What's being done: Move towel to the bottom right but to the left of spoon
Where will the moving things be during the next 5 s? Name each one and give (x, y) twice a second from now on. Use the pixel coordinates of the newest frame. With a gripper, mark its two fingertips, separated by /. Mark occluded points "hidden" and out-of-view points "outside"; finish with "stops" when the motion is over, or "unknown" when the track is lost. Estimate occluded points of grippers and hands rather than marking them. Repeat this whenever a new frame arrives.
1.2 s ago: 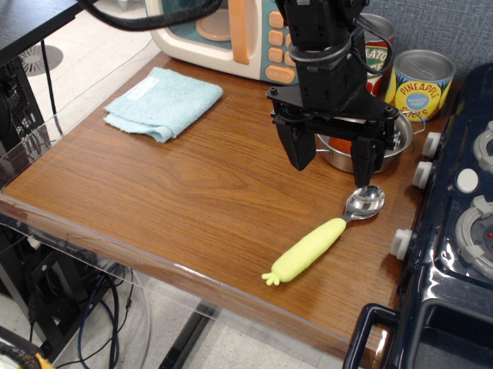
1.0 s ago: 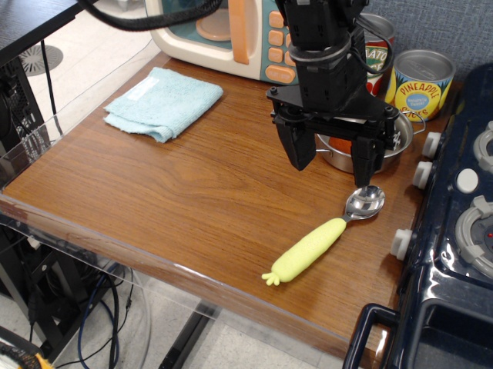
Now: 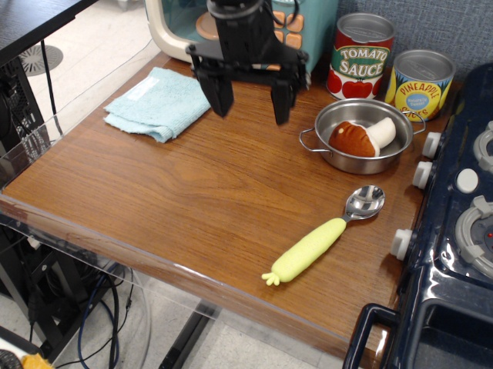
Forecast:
light blue towel: (163, 104) (163, 104) (163, 104) (163, 104) (163, 105) (163, 121) (171, 155) (179, 190) (197, 214) (223, 230) (223, 230)
black robot gripper: (222, 116)/(281, 125) (193, 85)/(246, 87) (164, 78)/(214, 78) (144, 94)/(193, 93) (133, 112)/(180, 108) (132, 129)/(181, 125) (138, 159)/(188, 161) (144, 189)/(195, 196) (161, 214)/(211, 226) (186, 229)/(236, 242) (186, 221)/(237, 232)

